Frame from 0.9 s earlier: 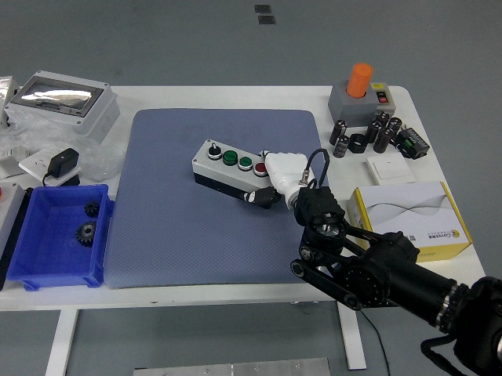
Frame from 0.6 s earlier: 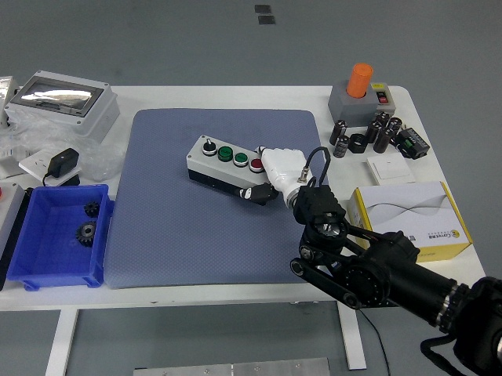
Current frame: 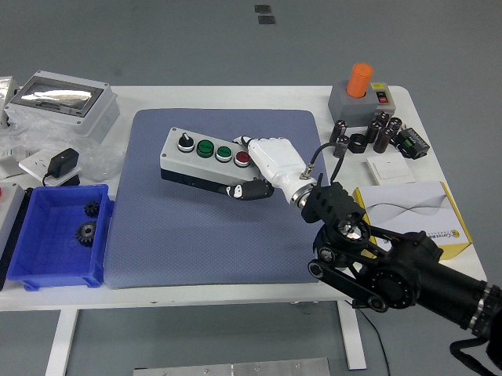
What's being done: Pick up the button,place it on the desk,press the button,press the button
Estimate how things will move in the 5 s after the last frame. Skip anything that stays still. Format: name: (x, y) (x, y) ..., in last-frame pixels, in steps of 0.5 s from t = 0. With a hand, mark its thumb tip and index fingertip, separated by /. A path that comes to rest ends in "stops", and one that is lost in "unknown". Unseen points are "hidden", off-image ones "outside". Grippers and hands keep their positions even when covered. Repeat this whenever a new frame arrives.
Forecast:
grey push-button control box: (210, 162) (202, 208) (208, 206) (213, 208) (219, 206) (220, 206) (223, 205) (223, 204) (222, 205) (221, 208) (220, 210)
white and black robot hand: (220, 190)/(234, 143) (217, 229)/(219, 180) (222, 227)/(225, 179) (226, 229)/(229, 183) (230, 227)/(234, 180) (233, 227)/(234, 181) (238, 226)/(234, 177) (240, 224)/(234, 169) (243, 225)/(240, 164) (256, 207)/(255, 140) (257, 206)/(258, 147)

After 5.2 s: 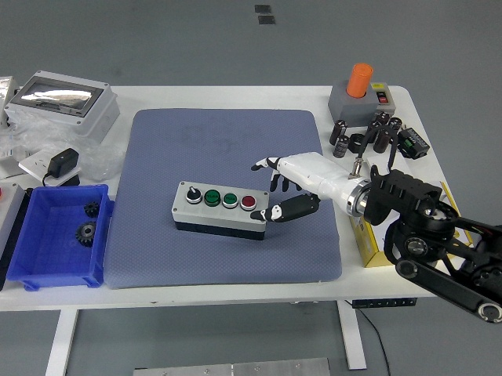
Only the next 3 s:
white and black robot hand: (251, 215)/(252, 168) (261, 206)/(248, 193) (264, 215)/(250, 204) (264, 153)/(248, 138) (347, 107)/(352, 90) (426, 99)/(423, 105) (453, 122)/(425, 111)

